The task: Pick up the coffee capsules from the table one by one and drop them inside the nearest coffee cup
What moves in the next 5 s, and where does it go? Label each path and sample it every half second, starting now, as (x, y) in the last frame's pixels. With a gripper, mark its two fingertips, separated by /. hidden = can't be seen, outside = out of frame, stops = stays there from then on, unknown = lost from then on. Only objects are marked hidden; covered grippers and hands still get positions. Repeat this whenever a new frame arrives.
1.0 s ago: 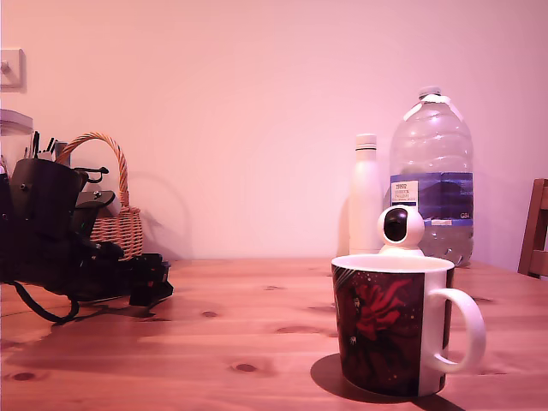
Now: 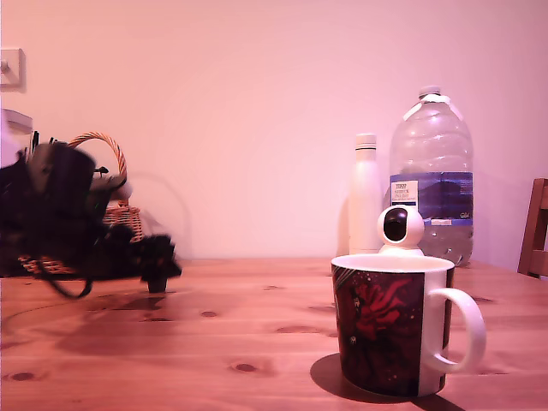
black coffee capsule: (157, 277) (157, 277) (157, 277) (159, 278) (157, 248) (155, 217) (173, 214) (198, 220) (225, 227) (235, 209) (286, 190)
gripper: (148, 274)/(178, 274) (156, 272)/(185, 271) (157, 279)/(182, 278) (162, 285)/(174, 285) (168, 241)/(180, 240) (157, 231)/(170, 229) (155, 240)/(168, 239) (199, 250)/(213, 248) (223, 255)/(237, 254) (220, 259)/(234, 259) (279, 216)/(295, 215)

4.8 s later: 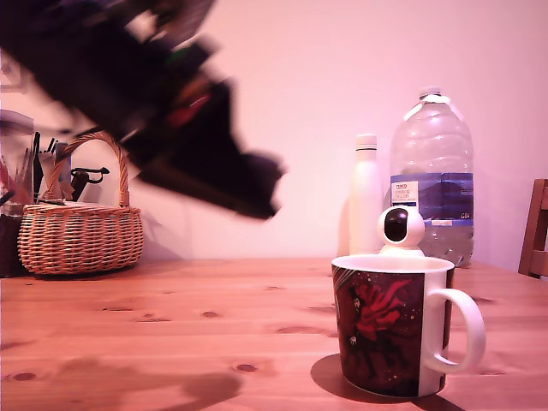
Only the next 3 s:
black coffee capsule: (254, 183) (334, 200) (358, 213) (383, 225) hidden hidden hidden
gripper: (249, 220)/(264, 217) (330, 230)/(347, 230) (375, 254)/(395, 256) (374, 260)/(393, 264) (356, 254)/(397, 266) (342, 243)/(395, 255) (315, 162)/(332, 160)

